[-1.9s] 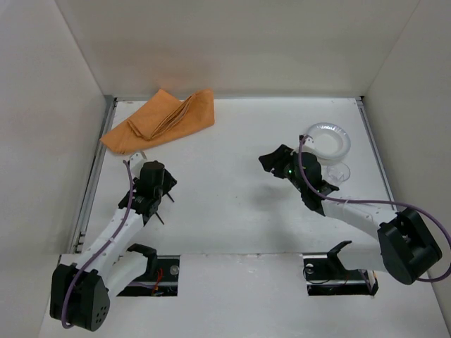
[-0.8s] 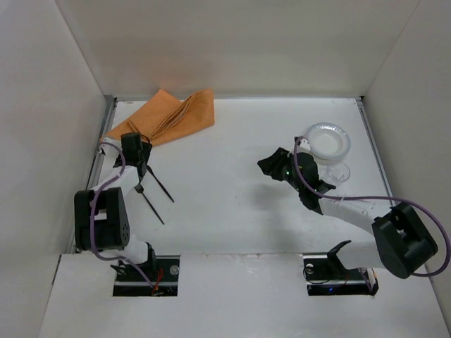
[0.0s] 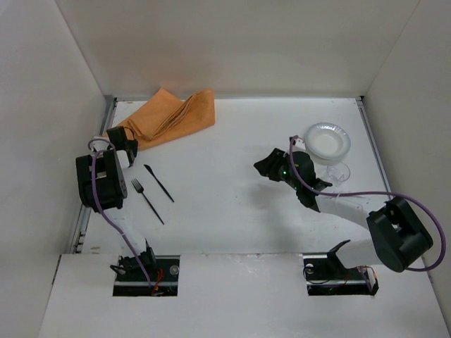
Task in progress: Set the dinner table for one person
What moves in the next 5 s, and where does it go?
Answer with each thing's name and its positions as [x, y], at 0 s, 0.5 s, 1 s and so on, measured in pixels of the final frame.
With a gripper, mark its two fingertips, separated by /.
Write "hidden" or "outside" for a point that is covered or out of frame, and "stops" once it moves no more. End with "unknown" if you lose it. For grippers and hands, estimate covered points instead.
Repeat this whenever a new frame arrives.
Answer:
orange cloth placemat: [165, 120] [209, 107] [243, 133] [245, 137] [241, 140] [241, 140] [241, 140] [239, 142] [240, 150] [238, 159] [236, 163]
robot's left gripper: [136, 147]/[136, 144] [190, 139]/[192, 136] [227, 170]/[230, 166] [215, 173]/[223, 165] [185, 162]/[195, 155] [191, 167]/[201, 161] [195, 166]/[202, 162] [197, 165]/[199, 163] [185, 167]/[188, 165] [174, 174]/[176, 172] [173, 187]/[175, 185]
robot's right gripper: [255, 164]/[262, 166] [255, 164]/[261, 166] [256, 162]/[264, 164] [253, 158]/[263, 161] [245, 155]/[254, 159] [239, 156]/[249, 160] [239, 157]/[245, 159] [242, 155]/[243, 155] [273, 168]/[273, 168] [291, 188]/[292, 188] [292, 190]/[292, 190]

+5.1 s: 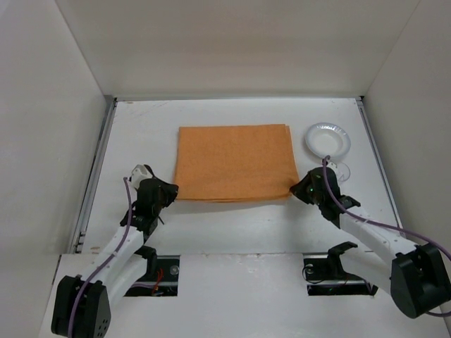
orange cloth placemat: [236, 163] [237, 170] [238, 174] stops
clear plastic cup: [337, 174] [337, 174] [337, 174] [337, 174] [337, 174] [337, 174] [337, 174] [334, 177] [334, 177] [333, 177] [312, 145]
robot's left gripper: [174, 187]/[176, 185] [172, 193]/[175, 190] [169, 196]/[174, 192] [173, 200]/[178, 197] [174, 198]/[178, 195] [174, 201]/[177, 199] [173, 205]/[179, 201] [174, 186]/[184, 180] [202, 184]/[213, 182] [199, 181]/[210, 178] [197, 180]/[208, 177]
robot's right gripper: [293, 188]/[293, 189] [297, 191]/[302, 195] [295, 191]/[303, 195] [293, 195]/[299, 198] [296, 193]/[299, 195] [297, 186]/[304, 190] [298, 161]/[307, 166] [338, 136]/[342, 141] [353, 156]/[359, 163] [345, 178]/[346, 179] [329, 152]/[329, 152]

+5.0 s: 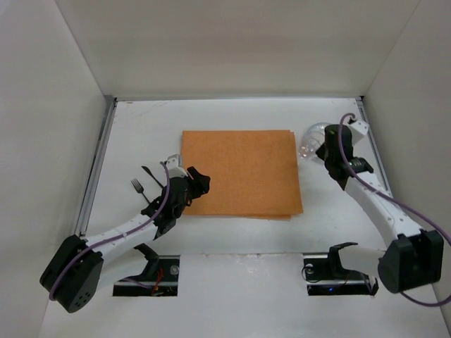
clear plastic cup: [311, 144] [280, 132] [278, 136] stops
white plate: [328, 141] [328, 141] [328, 141] [328, 141] [328, 141] [328, 141] [326, 139] [327, 126] [252, 160] [240, 165] [236, 168]
robot's left gripper: [198, 180]/[208, 177] [196, 180]/[207, 177] [195, 181]/[206, 178] [195, 181]/[206, 178] [195, 180]/[206, 177] [196, 181]/[207, 178] [196, 181]/[207, 178] [196, 180]/[207, 177] [184, 176]/[194, 172] stops
robot's right gripper: [325, 148]/[325, 148] [293, 130]/[293, 130] [288, 135]/[289, 135] [286, 132]/[298, 136] [329, 150]/[336, 160] [332, 152]/[334, 161] [332, 152]/[332, 153] [333, 141]/[333, 142] [265, 169]/[265, 169] [253, 171]/[253, 172] [246, 175]/[247, 176]

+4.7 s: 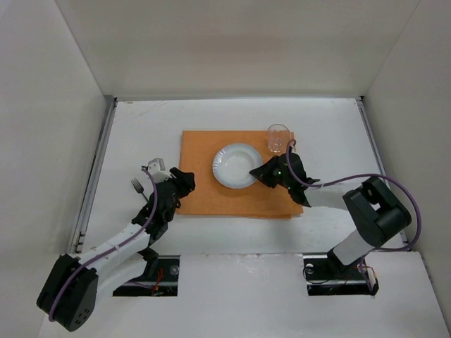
white plate: [237, 166] [235, 170] [233, 173] stops
black knife: [158, 184] [158, 184] [158, 184] [158, 184] hidden hidden [158, 184] [162, 179] [211, 155] [263, 174] [267, 180]
robot's left gripper: [182, 177]/[192, 173] [182, 179]/[192, 174] [180, 180]/[190, 176] [172, 183]/[181, 178] [156, 188]/[164, 183] [159, 189]/[166, 185] [160, 189]/[164, 186] [158, 184]/[161, 181] [218, 166]/[222, 165] [264, 181]/[267, 180] [266, 185]/[271, 185]
robot's right gripper: [250, 172]/[251, 173] [246, 176]/[247, 176] [245, 179]/[245, 180] [244, 173]/[251, 180] [260, 179]/[265, 181] [263, 178]/[269, 179] [264, 178]/[271, 178] [267, 178]/[274, 179] [289, 171]/[293, 173] [297, 171]/[302, 174] [297, 172]/[302, 175]

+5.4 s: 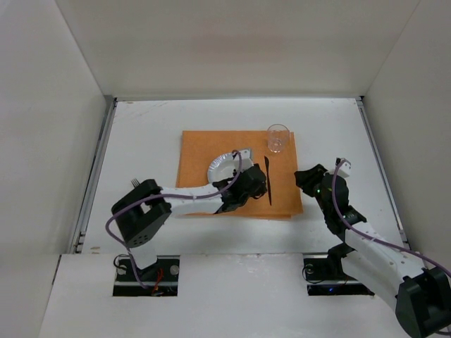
black fork: [147, 201] [147, 201] [147, 201] [148, 200] [166, 186] [191, 173] [196, 176] stops
robot's left gripper: [256, 183]/[265, 182] [164, 184]/[172, 178] [149, 207]/[156, 201] [150, 204]/[153, 200] [154, 191]/[157, 189] [194, 173]/[197, 173] [197, 176]/[200, 176] [195, 181]/[198, 181] [189, 175]/[201, 175] [161, 178]/[173, 172] [147, 193]/[157, 183]
robot's right gripper: [296, 172]/[302, 176] [292, 176]/[294, 177] [289, 177]/[292, 178] [289, 175]/[292, 177] [289, 173]/[295, 177] [287, 174]/[295, 178] [287, 175]/[295, 179] [286, 175]/[295, 179] [285, 174]/[296, 180] [294, 171]/[301, 175] [302, 170]/[311, 176]

